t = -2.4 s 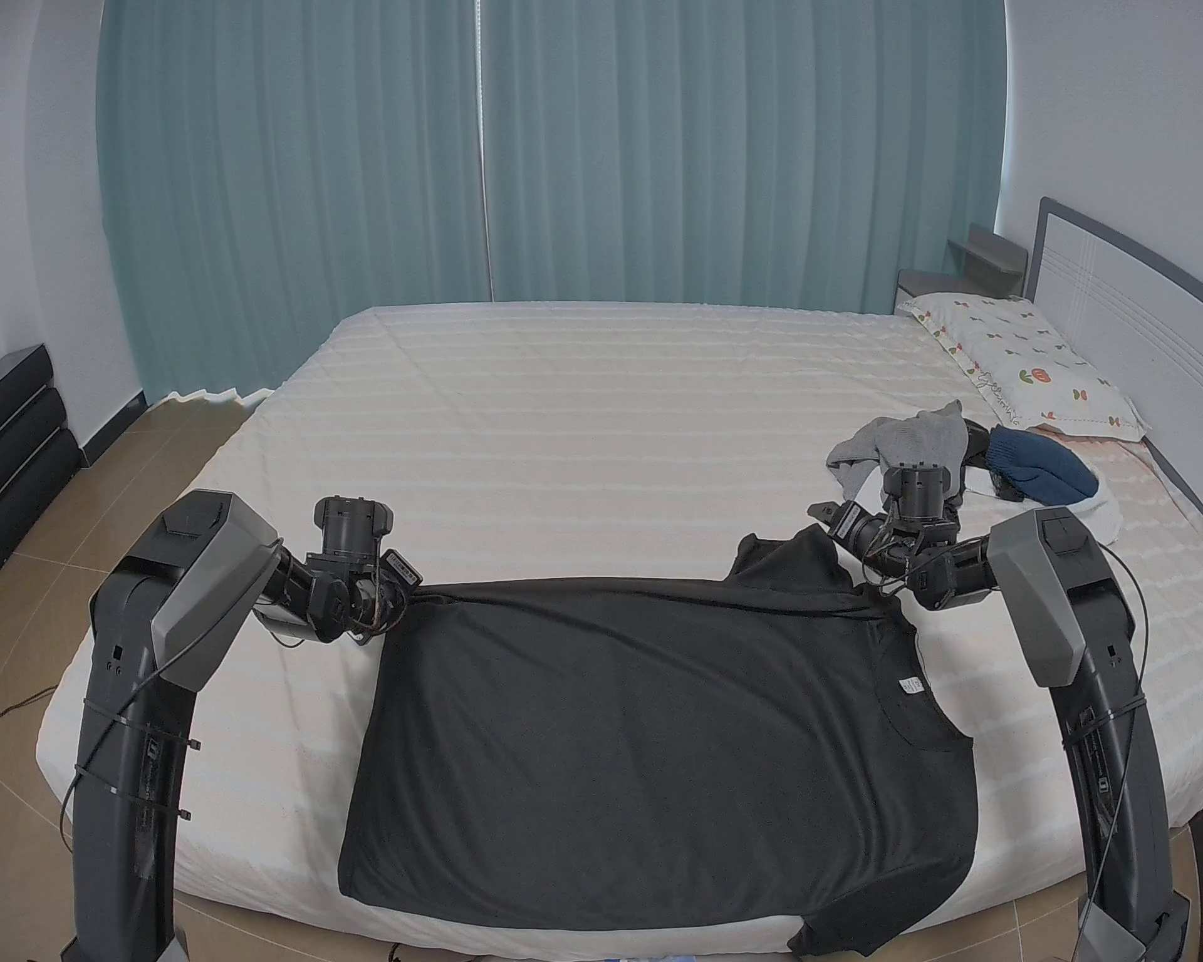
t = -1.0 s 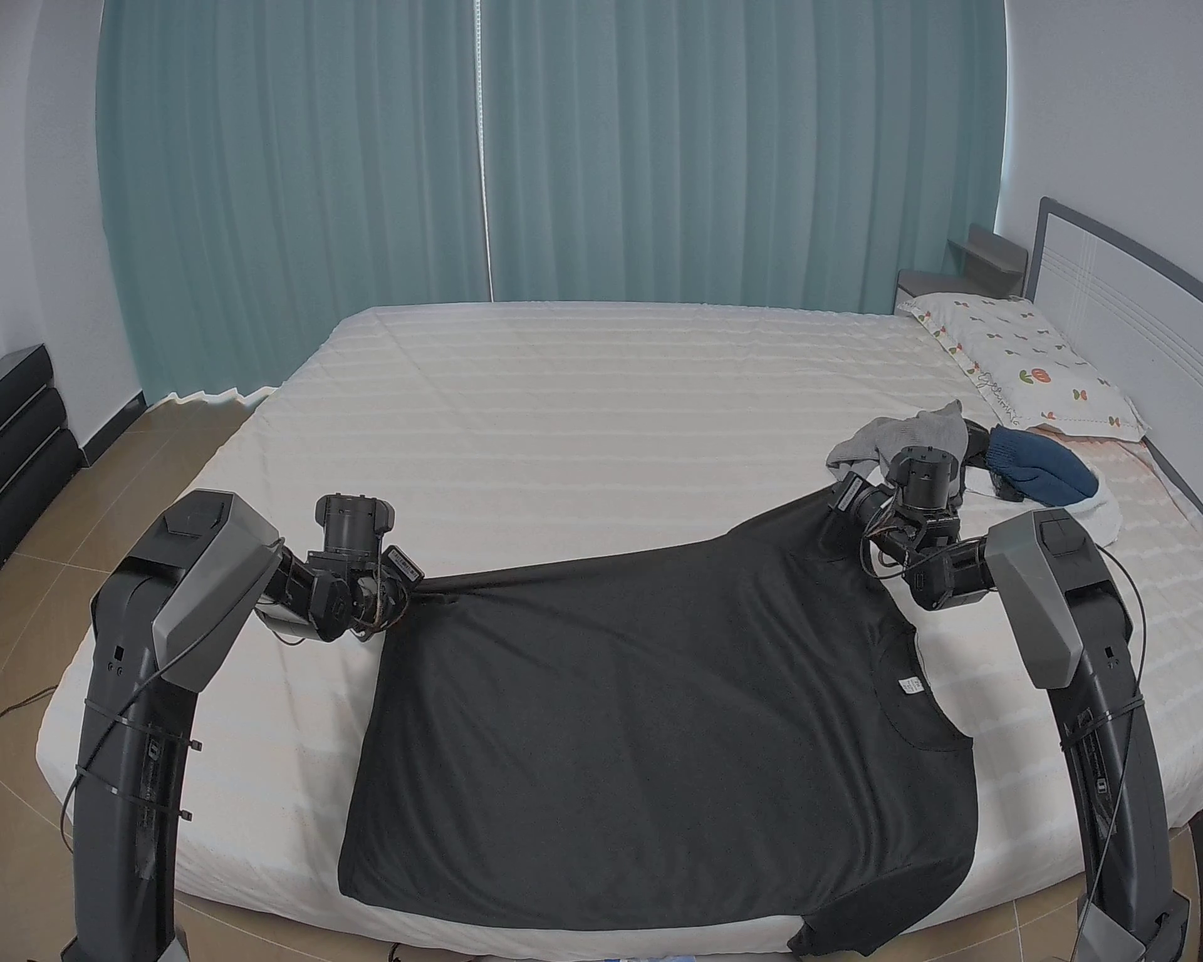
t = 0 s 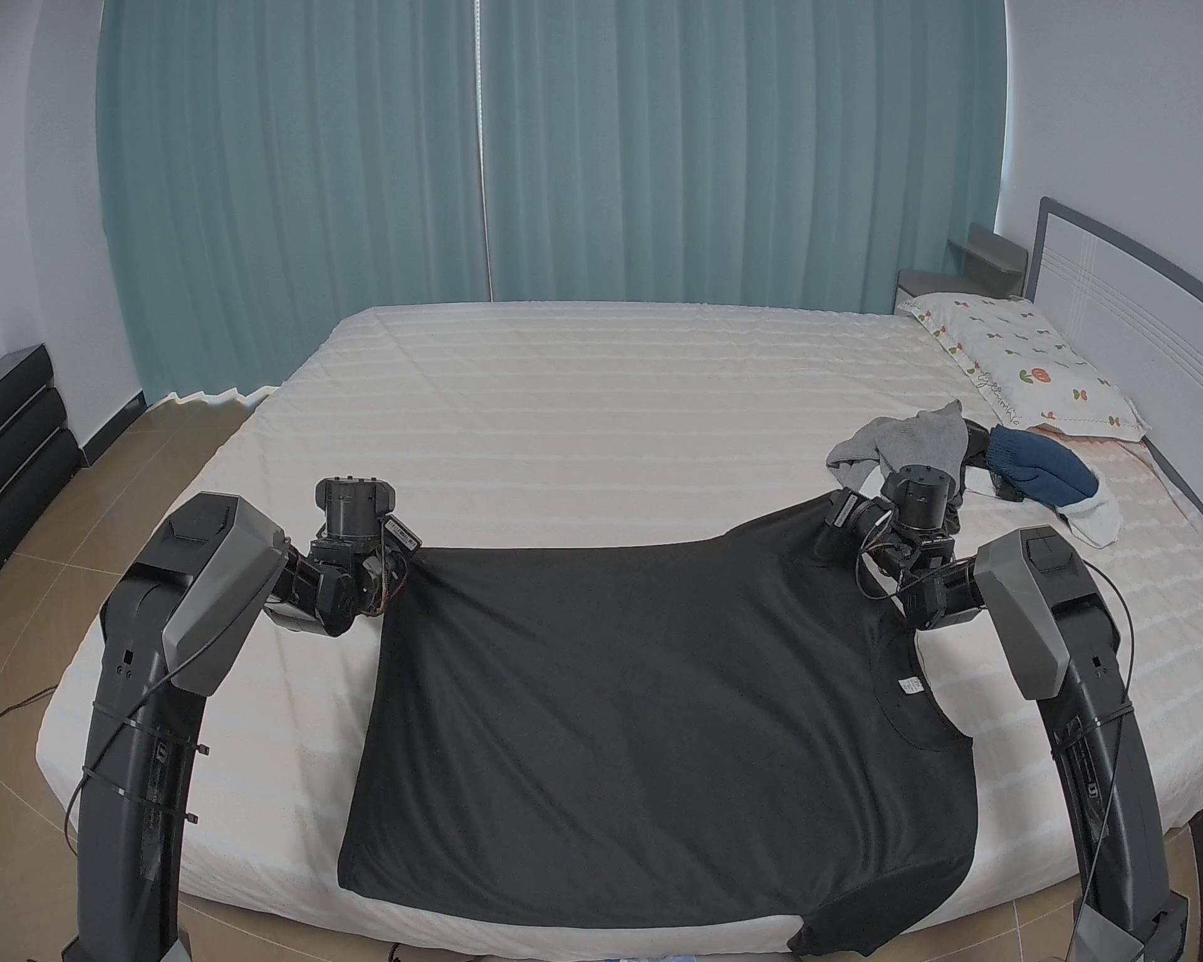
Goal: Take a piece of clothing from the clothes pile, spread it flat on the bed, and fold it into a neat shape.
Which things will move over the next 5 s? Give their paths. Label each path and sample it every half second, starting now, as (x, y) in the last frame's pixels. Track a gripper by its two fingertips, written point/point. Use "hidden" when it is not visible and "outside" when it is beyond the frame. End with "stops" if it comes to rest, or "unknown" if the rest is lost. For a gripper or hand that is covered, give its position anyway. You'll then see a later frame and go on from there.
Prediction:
black T-shirt: (662, 727) (667, 725) (667, 738) (667, 738) (667, 738) (666, 716) (660, 694) (654, 675) (638, 680) (623, 685) (617, 688)
robot's left gripper: (388, 556)/(391, 553) (392, 563)/(395, 560) (380, 597)/(427, 546) (366, 595)/(414, 541) (351, 622)/(401, 561) (341, 731)/(392, 664) (344, 766)/(394, 701) (351, 775)/(403, 711) (331, 783)/(389, 733) (292, 798)/(353, 763) (295, 805)/(357, 774)
robot's right gripper: (845, 482)/(848, 484) (850, 479)/(853, 481) (825, 489)/(874, 516) (853, 478)/(900, 512) (892, 527)/(935, 576) (913, 662)/(953, 715) (921, 695)/(959, 747) (914, 704)/(954, 755) (907, 714)/(948, 764) (903, 722)/(945, 770) (895, 730)/(939, 777)

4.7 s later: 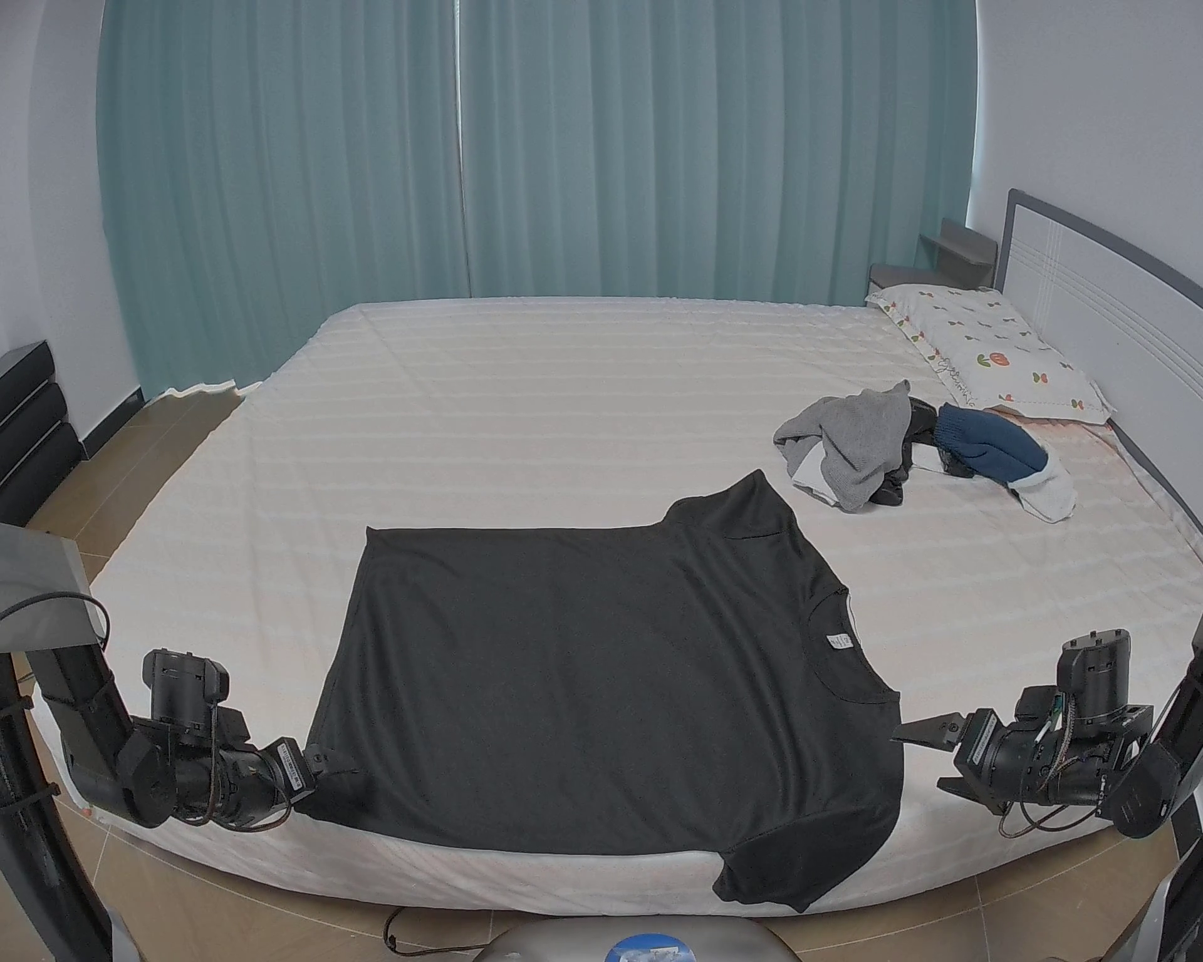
robot's left gripper: (294, 802)/(354, 769) (290, 809)/(354, 782) (307, 798)/(344, 780) (314, 789)/(318, 787) (312, 781)/(316, 778) stops
robot's right gripper: (899, 726)/(942, 774) (894, 731)/(938, 778) (894, 733)/(937, 779) (895, 735)/(940, 780) (881, 751)/(932, 789) (863, 739)/(905, 771) (873, 701)/(876, 703) (858, 653)/(867, 660) (858, 658)/(903, 696) (847, 738)/(891, 761) (834, 765)/(872, 779)

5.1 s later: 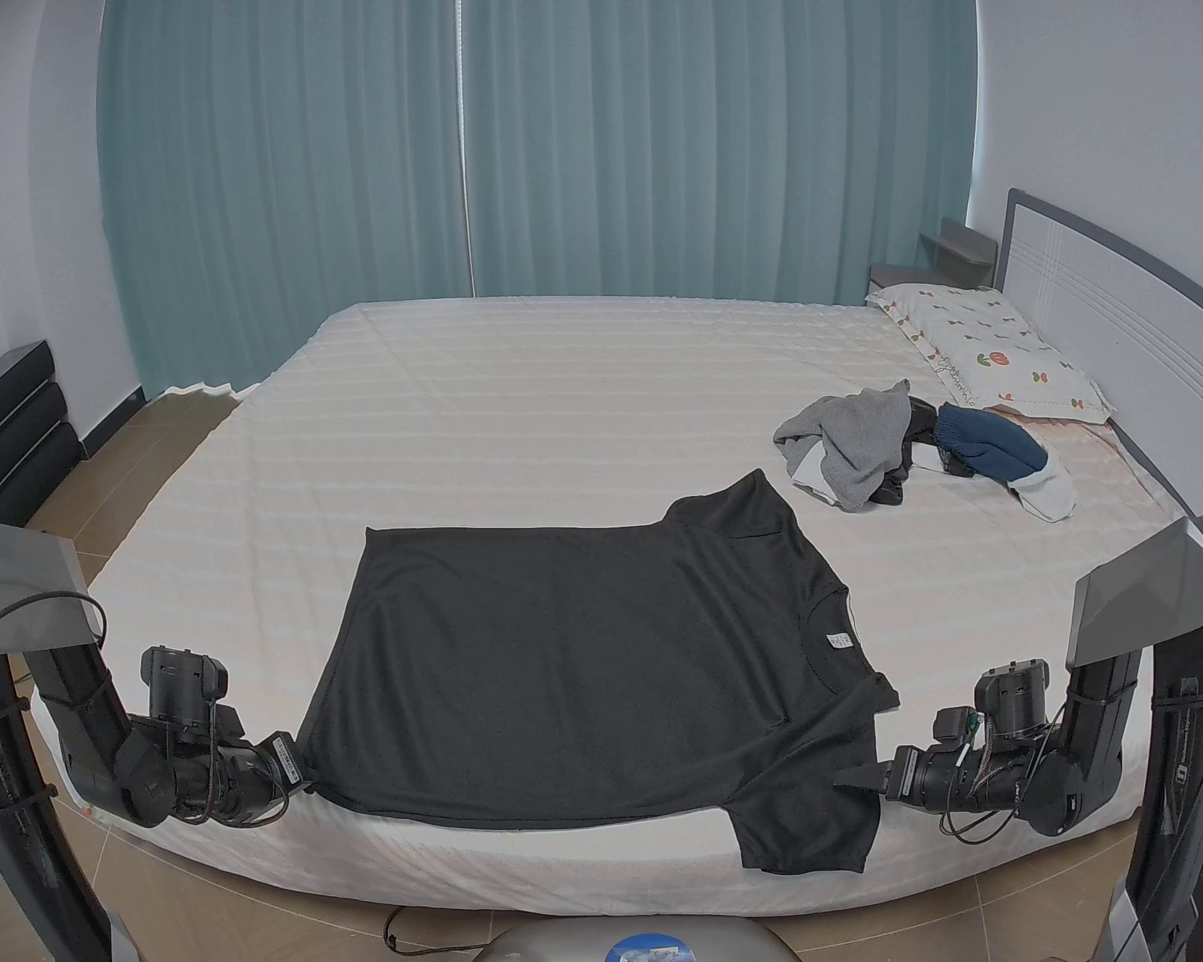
black T-shirt: (611, 675) (613, 675) (615, 684) (617, 706) (619, 728) (621, 745) (627, 720) (629, 696) stops
robot's left gripper: (313, 780)/(316, 778) (311, 783)/(315, 781) (299, 810)/(303, 809) (295, 836)/(300, 835) (283, 867)/(288, 867) (280, 891)/(286, 891) (279, 828)/(283, 828) (275, 757)/(280, 755) (286, 737)/(291, 735) (308, 725)/(313, 723) (308, 730)/(344, 714)
robot's right gripper: (847, 769)/(866, 776) (888, 782)/(891, 783) (911, 807)/(914, 808) (926, 845)/(929, 845) (948, 860)/(952, 860) (959, 875)/(963, 874) (963, 811)/(966, 811) (955, 735)/(958, 736) (942, 717)/(946, 718) (918, 695)/(922, 696) (895, 684)/(905, 687)

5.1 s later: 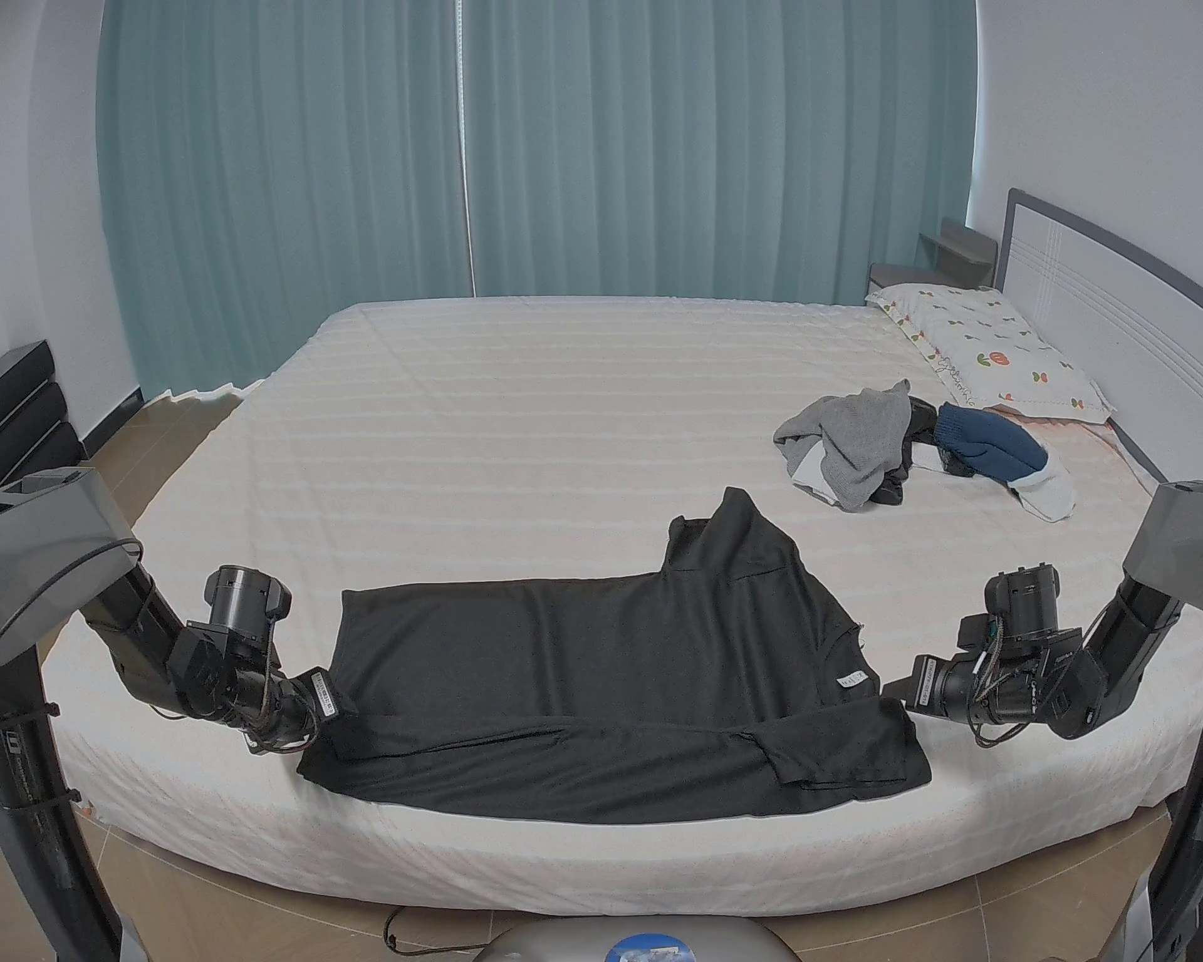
robot's left gripper: (299, 738)/(359, 711) (295, 737)/(362, 697) (308, 732)/(370, 680) (350, 750)/(416, 700) (344, 717)/(403, 664) (313, 666)/(356, 599) (335, 740)/(396, 688) (361, 724)/(374, 713) (350, 707)/(353, 704) (336, 712)/(344, 705) (333, 755)/(393, 699)
robot's right gripper: (882, 679)/(912, 688) (868, 651)/(924, 692) (866, 665)/(914, 720) (863, 682)/(905, 742) (861, 689)/(904, 747) (863, 689)/(905, 747) (863, 694)/(906, 753) (863, 695)/(906, 753) (864, 682)/(907, 739) stops

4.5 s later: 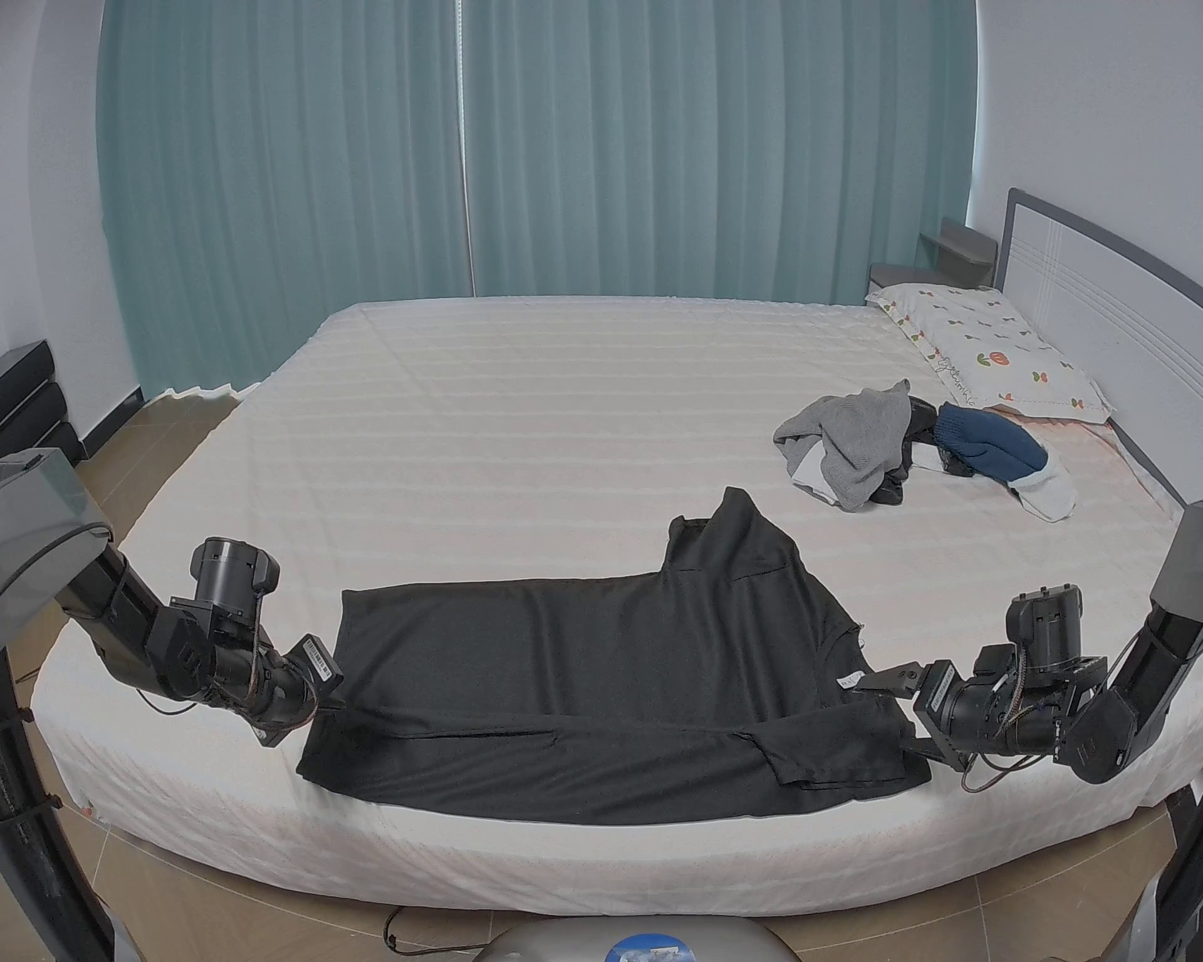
robot's left gripper: (336, 712)/(344, 705) (333, 755)/(393, 699) (361, 728)/(375, 714) (343, 713)/(346, 710) (330, 712)/(337, 705) (353, 752)/(419, 707) (371, 730)/(438, 683) (358, 653)/(413, 595) (338, 659)/(397, 611) (346, 674)/(410, 657) (349, 674)/(412, 661)

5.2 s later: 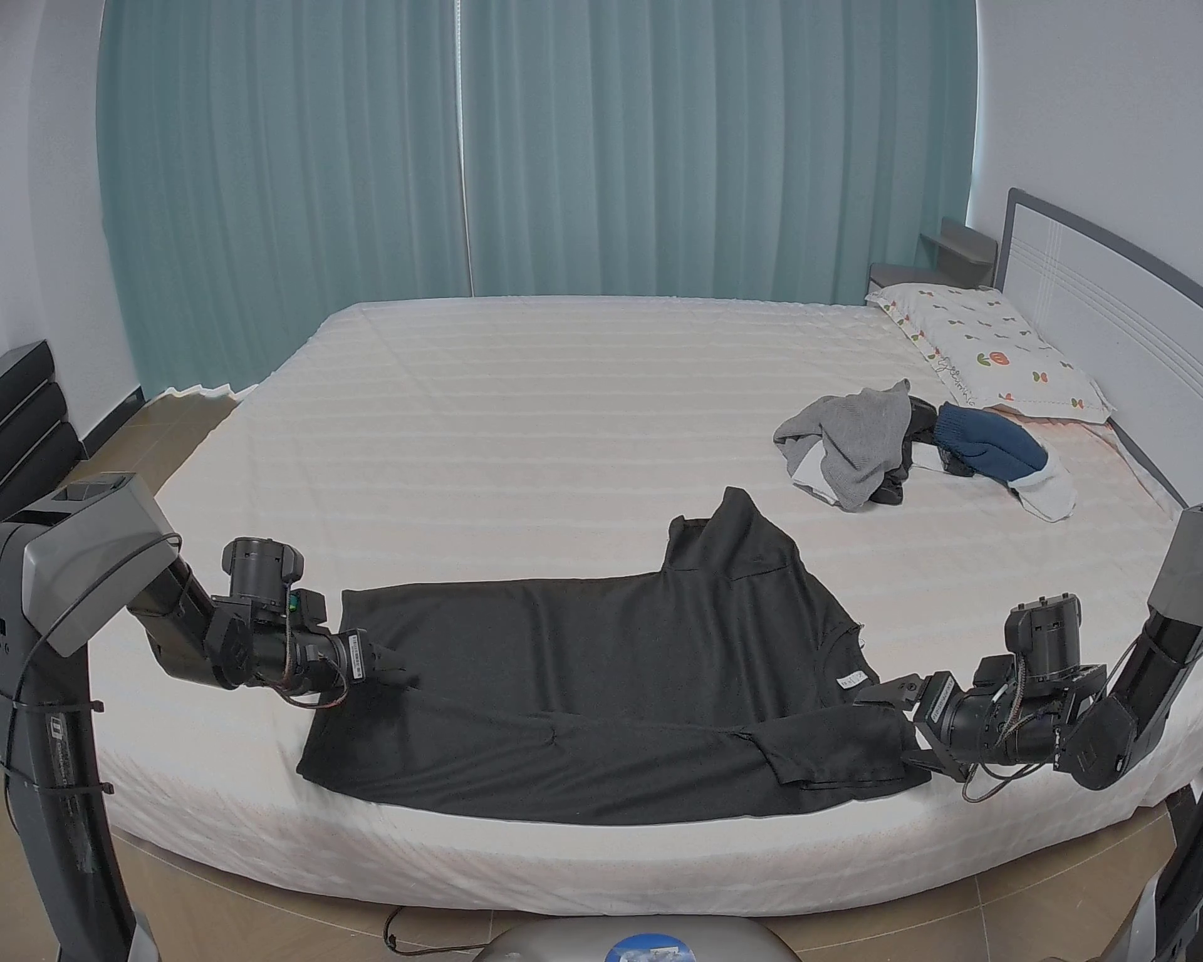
robot's left gripper: (364, 674)/(396, 667) (360, 672)/(364, 671) (341, 667)/(345, 666) (326, 661)/(330, 660) (325, 668)/(329, 667) (325, 663)/(329, 662) (320, 664)/(324, 663) (293, 672)/(297, 671) (264, 691)/(268, 689) (255, 716)/(259, 715) (248, 746)/(252, 745)
robot's right gripper: (863, 690)/(906, 746) (855, 675)/(902, 723) (835, 675)/(888, 698) (844, 658)/(895, 676) (844, 681)/(896, 695) (877, 690)/(887, 693) (895, 681)/(897, 682) (921, 665)/(924, 666) (945, 679)/(948, 680) (958, 704)/(960, 705) (961, 734)/(963, 734)

